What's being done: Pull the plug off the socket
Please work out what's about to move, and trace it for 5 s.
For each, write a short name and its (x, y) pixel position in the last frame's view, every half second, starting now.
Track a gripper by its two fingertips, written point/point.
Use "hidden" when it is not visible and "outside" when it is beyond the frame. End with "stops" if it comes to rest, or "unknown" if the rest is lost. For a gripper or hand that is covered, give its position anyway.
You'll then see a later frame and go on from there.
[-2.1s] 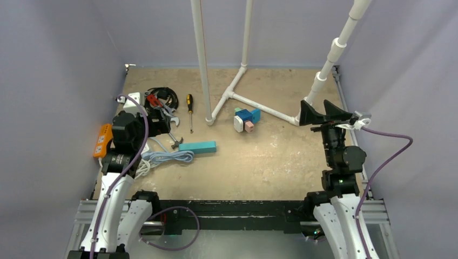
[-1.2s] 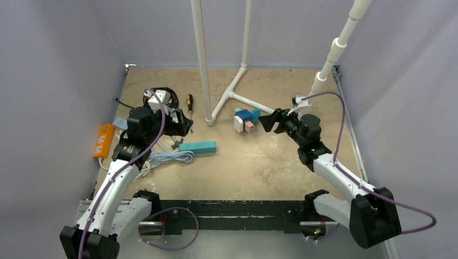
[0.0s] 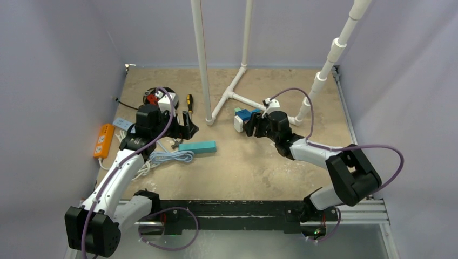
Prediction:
blue cube socket: (245, 117) (244, 117) (243, 119) (243, 124) (242, 125) (241, 126) (240, 126) (238, 127) (238, 127) (238, 128) (234, 132)
white plug: (238, 124) (238, 123) (237, 125) (234, 128) (232, 129) (232, 129) hidden hidden hidden hidden (225, 133)
pink plug: (249, 126) hidden hidden hidden hidden hidden hidden hidden hidden (241, 134) hidden
robot's left gripper: (181, 124)/(198, 128) (182, 125)/(199, 129) (200, 128)/(217, 137) (224, 123)/(241, 131) (223, 130)/(239, 136) (224, 132)/(238, 137) (225, 132)/(235, 135) (218, 130)/(226, 133) (217, 126)/(230, 130) (224, 131)/(232, 134) (226, 135)/(229, 136)
robot's right gripper: (243, 126)/(255, 125) (242, 125)/(250, 124) (244, 126)/(249, 125) (243, 128)/(248, 127) (241, 129)/(246, 128) (239, 130)/(244, 129) (239, 130)/(244, 129) (239, 130)/(244, 129) (239, 130)/(244, 129) (238, 131)/(242, 130) (233, 129)/(246, 125)

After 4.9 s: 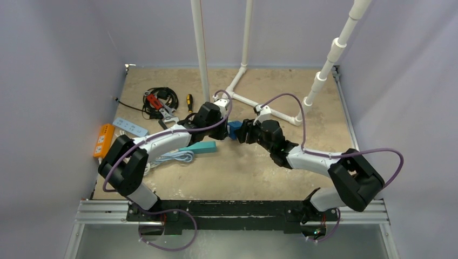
blue cube socket: (235, 129) (230, 139) (225, 140) stops
white plug: (226, 131) (220, 140) (215, 144) stops
robot's left gripper: (225, 133)/(228, 134) (220, 142)/(223, 144) (216, 145)/(218, 146) stops
robot's right gripper: (235, 131)/(245, 128) (237, 139)/(248, 135) (233, 153)/(243, 149) (233, 155)/(244, 152) (233, 150)/(241, 147) (231, 148)/(235, 146) stops

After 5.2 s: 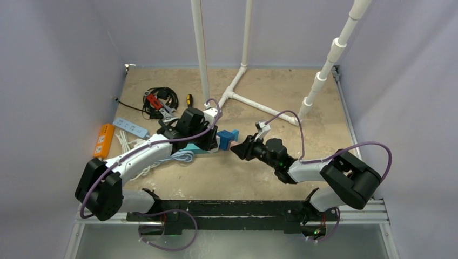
white plug: (215, 144) (215, 144) (214, 144) (214, 144) (213, 144) (214, 144) hidden (195, 129) stops
robot's left gripper: (215, 144)/(218, 146) (213, 143)/(216, 145) (215, 145)/(217, 146) (212, 143)/(215, 144) (214, 144)/(217, 146) (213, 142)/(216, 144) (192, 130)/(195, 130) (193, 124)/(196, 124) (194, 125)/(202, 125) (184, 117)/(201, 116) (188, 117)/(205, 121)

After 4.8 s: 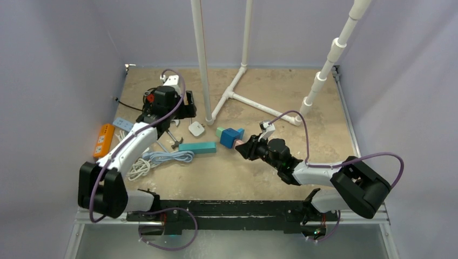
blue cube socket: (229, 138) (228, 139) (226, 142) (224, 144) (223, 144) stops
pink plug: (239, 144) (238, 145) (236, 147) (235, 149) (234, 149) (234, 149) (234, 149) (233, 148) stops
light blue plug: (240, 134) (238, 134) (236, 137) (236, 139) (235, 139) (235, 140) (235, 140) (235, 139) (233, 139) (232, 142) (232, 143)
robot's left gripper: (178, 110)/(196, 109) (200, 129)/(216, 136) (217, 141)/(230, 148) (218, 138)/(231, 144) (217, 138)/(230, 143) (219, 138)/(230, 143) (219, 138)/(230, 143) (219, 137)/(229, 142) (217, 136)/(228, 140) (217, 138)/(227, 143) (218, 139)/(228, 144)
robot's right gripper: (236, 146)/(241, 145) (235, 147)/(239, 146) (233, 150)/(237, 148) (231, 151)/(235, 150) (231, 152)/(235, 150) (231, 152)/(234, 150) (230, 152)/(234, 151) (230, 152)/(234, 150) (227, 150)/(231, 149) (226, 153)/(231, 152) (229, 154)/(233, 153)

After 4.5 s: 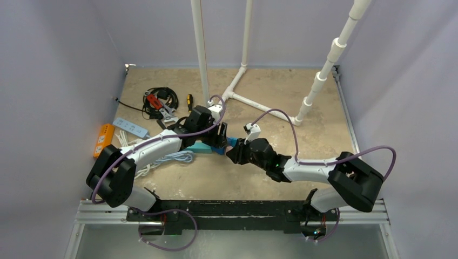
pink plug: (230, 150) (230, 150) (231, 151) (233, 151) (235, 151) (235, 152) (237, 148) (239, 145) (231, 142) (209, 137) (196, 136)
light blue plug: (232, 142) (232, 143) (233, 144) (236, 144) (237, 144) (237, 145) (236, 145) (235, 148) (236, 152) hidden hidden
robot's left gripper: (217, 139)/(227, 143) (218, 140)/(228, 144) (217, 139)/(227, 144) (220, 140)/(230, 144) (220, 139)/(230, 144) (220, 140)/(230, 144) (218, 139)/(229, 144) (217, 139)/(228, 144) (199, 121)/(217, 127) (171, 113)/(192, 114) (172, 115)/(192, 116)
robot's right gripper: (227, 153)/(231, 152) (229, 154)/(233, 153) (227, 153)/(232, 152) (232, 154)/(236, 153) (233, 153)/(237, 152) (232, 154)/(237, 153) (236, 148)/(240, 147) (236, 147)/(240, 145) (230, 146)/(234, 143) (204, 136)/(209, 134) (196, 136)/(201, 135)

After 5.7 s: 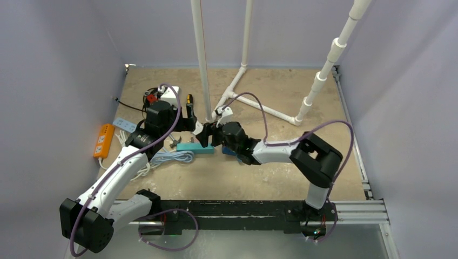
blue cube socket: (230, 146) (230, 146) (230, 146) (230, 145) (231, 145) (234, 143) (238, 141) (232, 140) (229, 146) (227, 151) (227, 152)
light blue plug: (241, 155) (242, 155) (242, 155) (241, 154) (241, 153) (240, 152) (236, 151) (233, 153) (231, 159) (230, 164) (230, 166)
robot's left gripper: (176, 116)/(196, 119) (180, 119)/(199, 121) (183, 120)/(201, 123) (183, 120)/(201, 123) (184, 120)/(202, 123) (200, 125)/(214, 131) (214, 134)/(227, 144) (221, 140)/(231, 152) (221, 141)/(229, 155) (221, 143)/(228, 159) (221, 144)/(226, 160)
robot's right gripper: (197, 135)/(211, 130) (226, 139)/(241, 136) (241, 144)/(253, 144) (238, 149)/(248, 150) (236, 154)/(243, 154) (239, 152)/(241, 152) (235, 152)/(238, 152) (230, 154)/(232, 152) (229, 162)/(230, 160) (228, 168)/(229, 166) (229, 169)/(229, 166)

